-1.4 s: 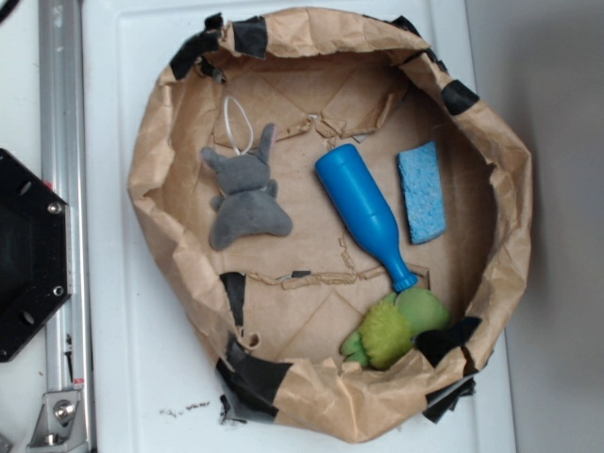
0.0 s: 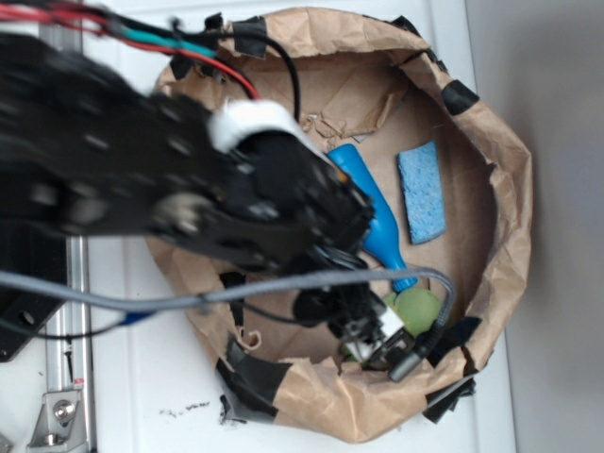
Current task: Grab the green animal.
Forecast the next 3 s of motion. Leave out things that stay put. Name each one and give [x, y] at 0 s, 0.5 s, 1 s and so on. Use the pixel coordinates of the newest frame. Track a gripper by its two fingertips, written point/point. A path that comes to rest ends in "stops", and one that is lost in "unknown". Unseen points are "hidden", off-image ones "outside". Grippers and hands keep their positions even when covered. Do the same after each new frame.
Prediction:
green plush animal: [394, 327] [396, 328] [390, 325] [277, 299] [289, 240] [440, 219] hidden
blue plastic bottle: [363, 211] [363, 211] [361, 209] [332, 201] [321, 199] [321, 199] hidden
black robot gripper: [357, 253]/[363, 326] [376, 290]/[391, 347] [378, 300]/[390, 347] [267, 278]/[271, 321] [281, 216]/[277, 263] [458, 205]/[448, 250] [524, 241]/[519, 288]

